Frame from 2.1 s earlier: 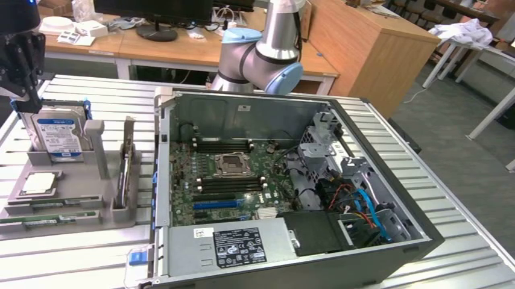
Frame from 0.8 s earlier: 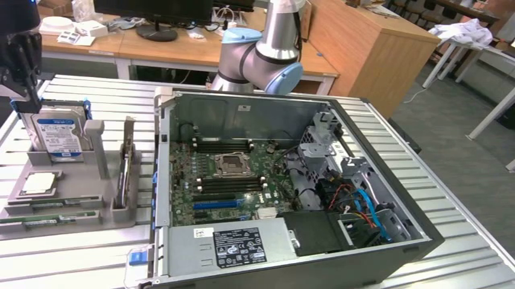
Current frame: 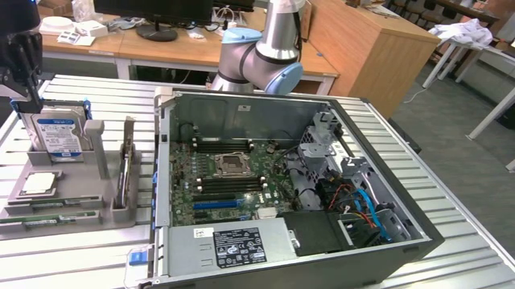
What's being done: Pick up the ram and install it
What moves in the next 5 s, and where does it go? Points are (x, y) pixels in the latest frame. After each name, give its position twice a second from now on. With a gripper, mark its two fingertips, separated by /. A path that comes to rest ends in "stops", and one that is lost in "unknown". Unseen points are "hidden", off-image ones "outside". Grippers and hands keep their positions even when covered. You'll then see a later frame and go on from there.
gripper: (34, 110)/(33, 110) (34, 110)/(33, 110) (34, 110)/(33, 110) (36, 106)/(31, 114) (37, 104)/(30, 115) (37, 106)/(31, 117) (39, 110)/(32, 121) (40, 113)/(34, 124) (41, 115)/(35, 127) (41, 117)/(35, 128) (42, 119)/(36, 131)

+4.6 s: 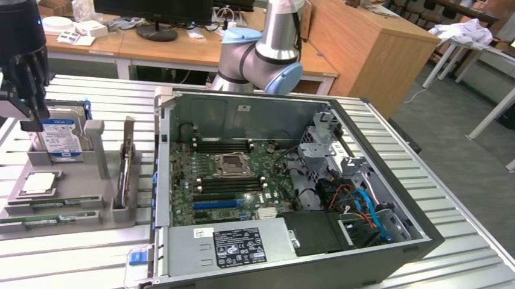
gripper: (41, 118)/(36, 129) (42, 120)/(36, 131) (43, 122)/(37, 133) (44, 123)/(38, 135) (44, 125)/(38, 136) (45, 127)/(39, 139) (46, 130)/(40, 141) (46, 132)/(41, 143) (47, 134)/(42, 145) stops

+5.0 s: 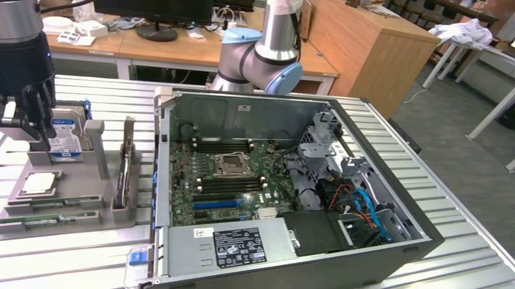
gripper: (48, 137)/(43, 148) (49, 139)/(44, 150) (50, 140)/(44, 152) (50, 142)/(45, 154) (51, 143)/(46, 155) (51, 143)/(46, 155) (50, 144)/(45, 155) (49, 145)/(44, 156) (48, 145)/(43, 157) stops

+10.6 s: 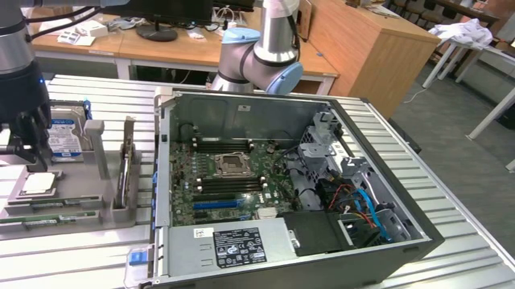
gripper: (45, 157)/(40, 169) (45, 158)/(40, 170) (46, 159)/(41, 171) (46, 160)/(41, 172) (47, 162)/(41, 174) (47, 163)/(42, 175) (47, 164)/(42, 176) (48, 165)/(43, 177) (49, 167)/(44, 179) stops

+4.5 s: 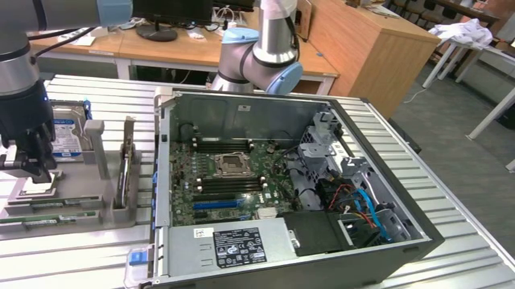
gripper: (49, 169)/(44, 181) (50, 170)/(45, 182) (50, 171)/(45, 183) (51, 173)/(46, 185) (51, 173)/(46, 185) (50, 174)/(45, 186) (49, 176)/(44, 188) (48, 176)/(43, 189) (46, 178)/(41, 191) (45, 181)/(39, 193) (43, 182)/(38, 195)

